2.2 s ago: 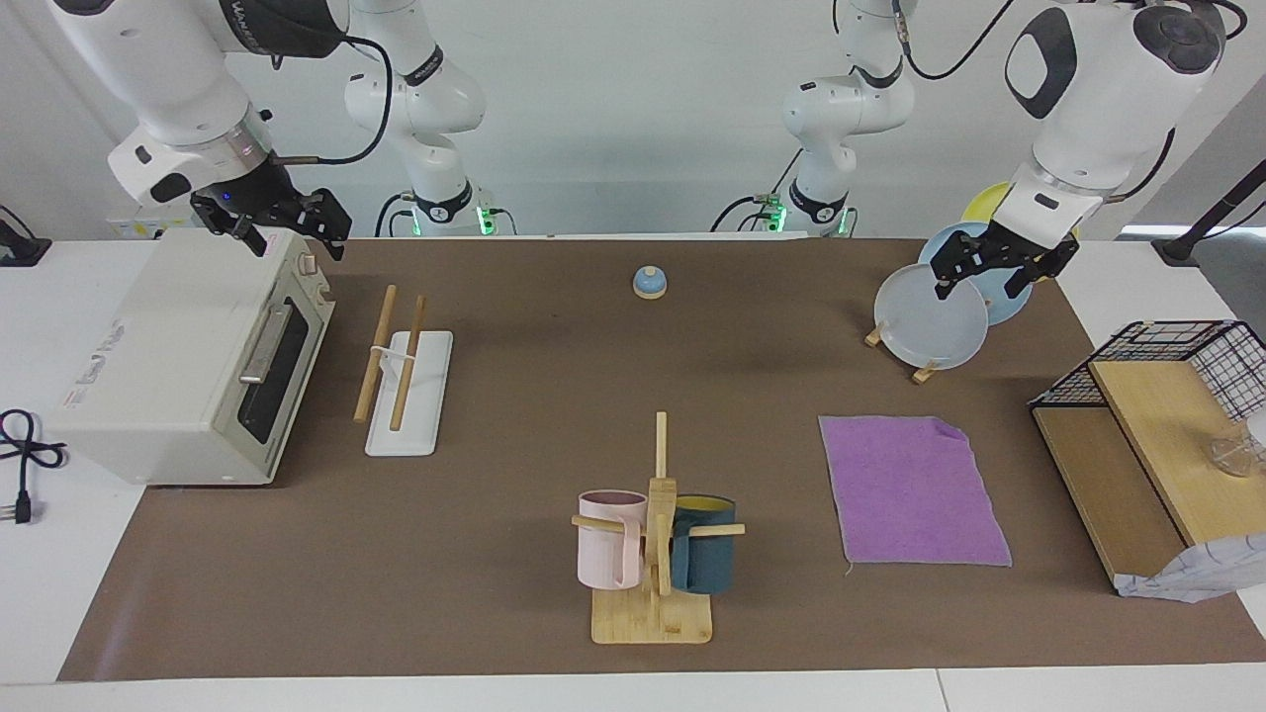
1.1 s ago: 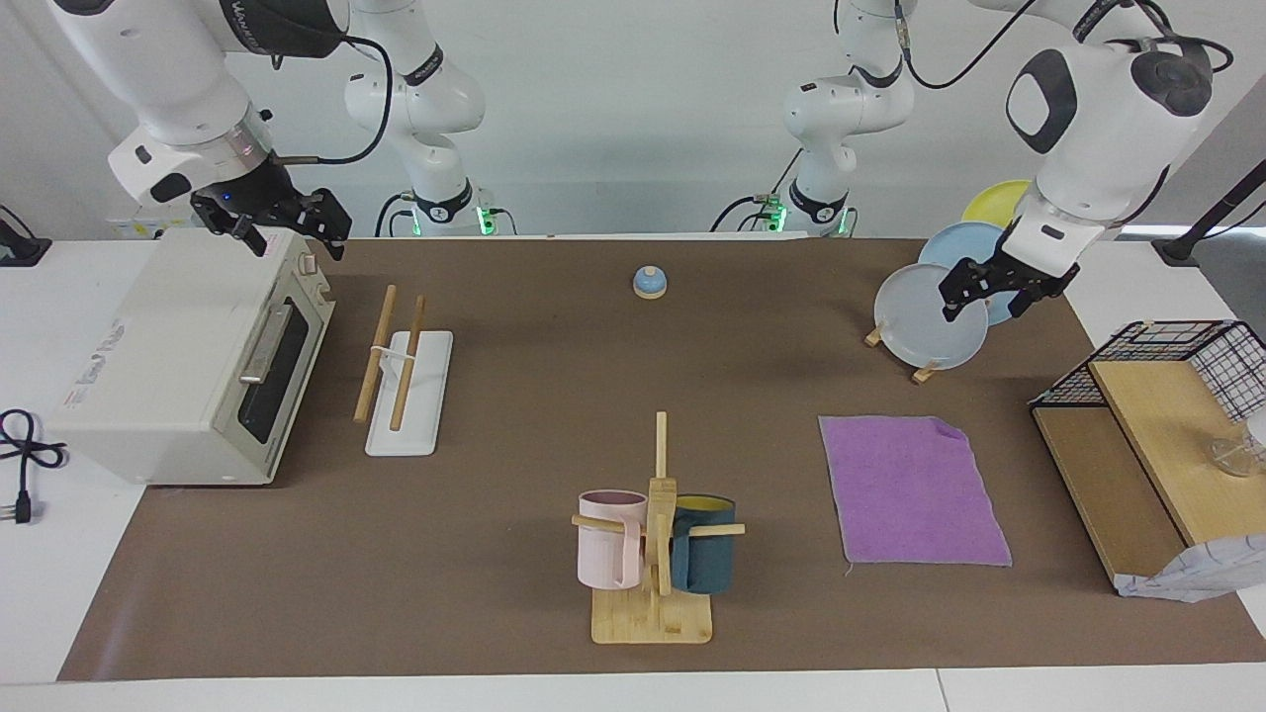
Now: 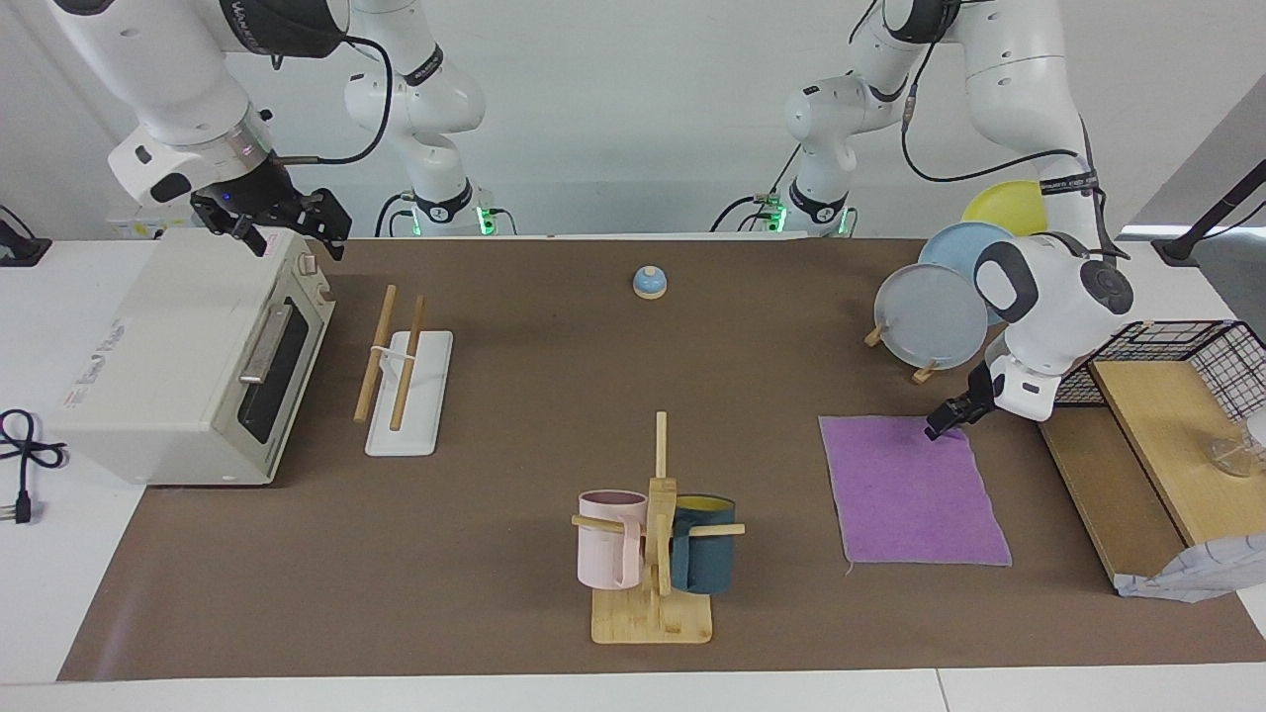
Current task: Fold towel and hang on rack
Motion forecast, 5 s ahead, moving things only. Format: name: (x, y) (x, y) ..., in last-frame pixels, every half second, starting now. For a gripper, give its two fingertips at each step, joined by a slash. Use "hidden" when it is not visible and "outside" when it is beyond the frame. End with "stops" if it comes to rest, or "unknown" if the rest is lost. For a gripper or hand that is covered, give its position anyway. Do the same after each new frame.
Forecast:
purple and grey towel: (912, 490) (912, 490) (912, 490) (912, 490) (912, 490) (912, 490) (904, 488) (856, 479) (839, 477) stops
robot's left gripper: (933, 437)/(969, 421) (946, 444)/(977, 430) (945, 446)/(970, 434) (946, 442)/(964, 434) (953, 439)/(967, 432) (961, 436)/(961, 436) (957, 426)/(958, 426) (788, 417)/(789, 417) (797, 424)/(815, 427) (823, 418)/(876, 421) (818, 428)/(863, 431)

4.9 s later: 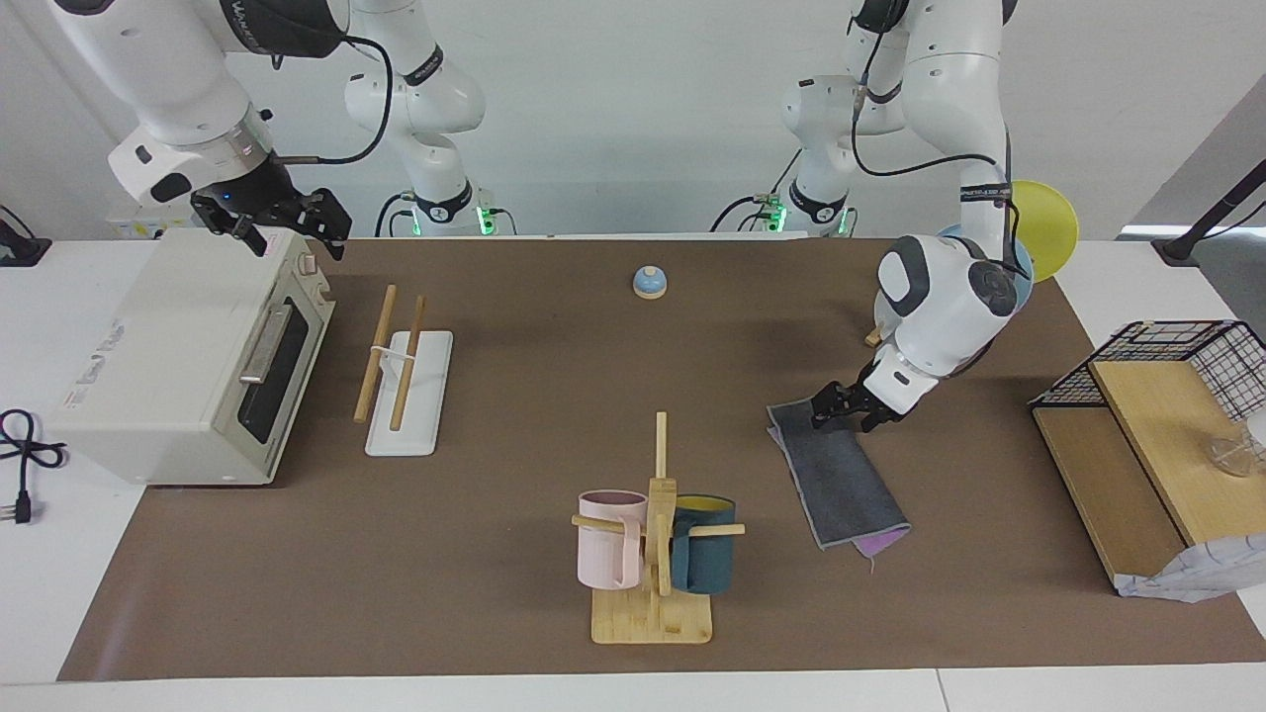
purple and grey towel: (839, 477) (839, 477) (840, 476) (840, 475) (842, 470) (836, 433) (780, 385) (718, 350) (656, 323) (630, 313) (630, 316)
robot's left gripper: (817, 427)/(863, 430) (821, 432)/(860, 434) (825, 437)/(852, 438) (838, 439)/(841, 439) (845, 434)/(846, 434) (840, 401)/(841, 400) (795, 364)/(796, 363) (740, 324)/(739, 323) (668, 299)/(667, 298) (637, 288)/(636, 287) (639, 292)/(638, 291)
robot's right gripper: (265, 250)/(337, 254) (265, 250)/(337, 254) (265, 250)/(337, 254) (265, 250)/(337, 254) (264, 250)/(336, 254) (269, 252)/(340, 255) (331, 267)/(388, 274) (434, 272)/(459, 294) (554, 269)/(556, 305) (577, 278)/(575, 320) (598, 278)/(599, 321)

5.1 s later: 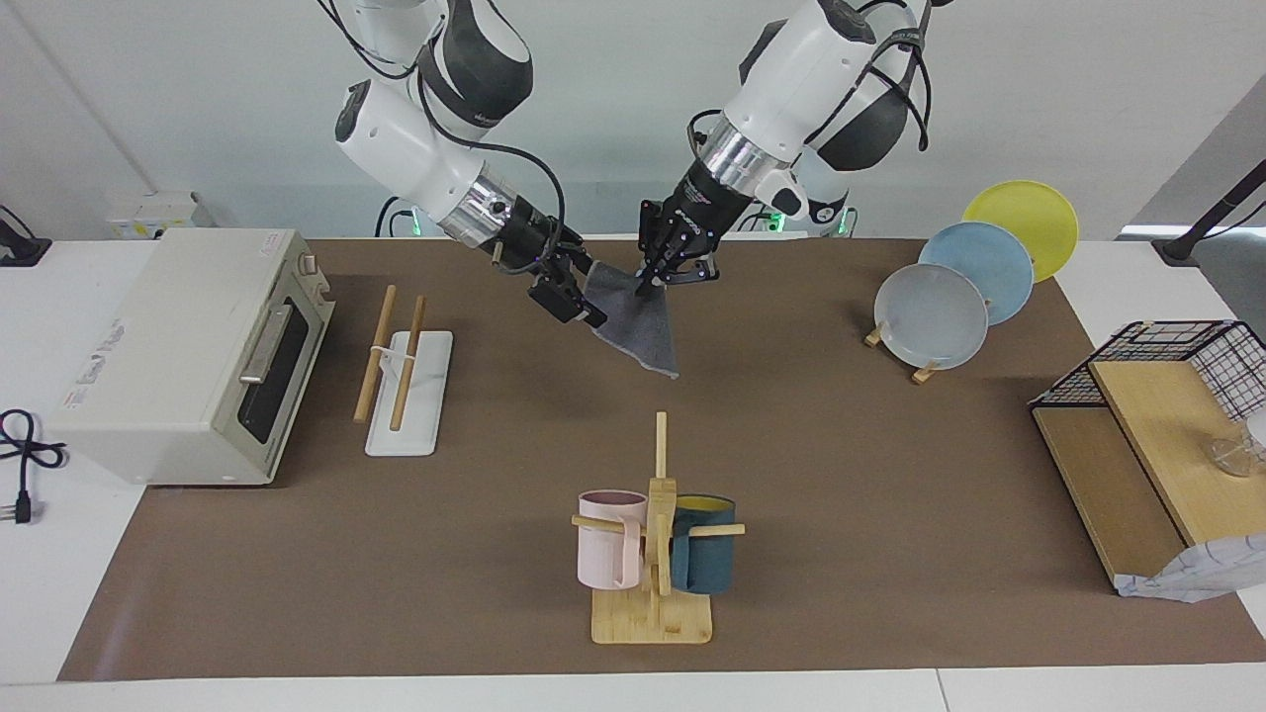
purple and grey towel: (631, 316) (637, 321) (630, 324) (570, 339) (499, 357) (429, 361) (406, 360) (395, 357) (390, 354) (395, 355) (405, 358)
robot's left gripper: (641, 293)/(640, 292) (642, 294)/(641, 293) (642, 295)/(641, 293) (658, 307)/(636, 277) (733, 345)/(712, 299) (853, 371)/(848, 329) (911, 370)/(929, 339) (935, 341)/(987, 325) (928, 304)/(993, 299) (916, 303)/(979, 300) (915, 302)/(978, 300)
robot's right gripper: (602, 279)/(602, 322) (624, 308)/(625, 325) (626, 317)/(626, 318) (581, 311)/(582, 312) (501, 328)/(501, 329) (405, 340)/(406, 340) (364, 342)/(365, 342) (351, 341)/(352, 342) (342, 340)/(344, 340) (336, 340)/(339, 340) (309, 335)/(359, 338)

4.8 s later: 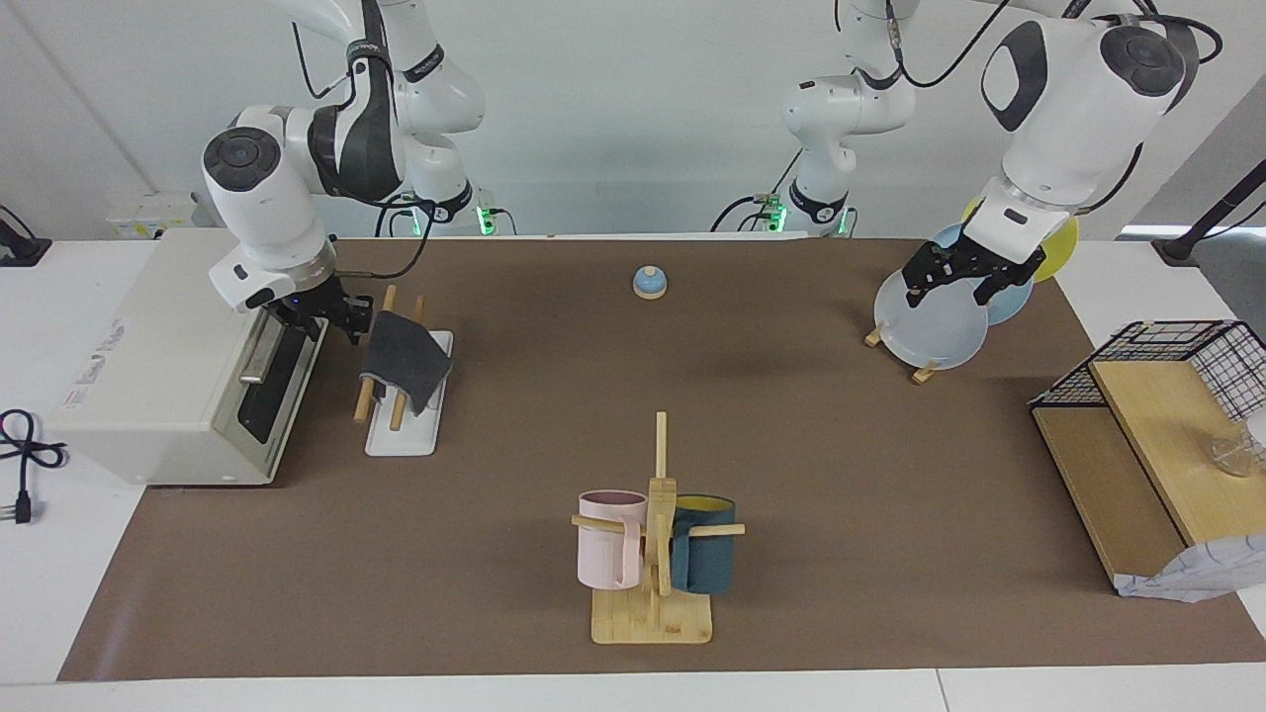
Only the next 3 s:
robot's right gripper: (318, 337)/(354, 340) (291, 319)/(356, 324) (274, 280)/(344, 285) (273, 273)/(346, 277) (263, 262)/(337, 267) (264, 269)/(338, 273) (274, 270)/(347, 272)

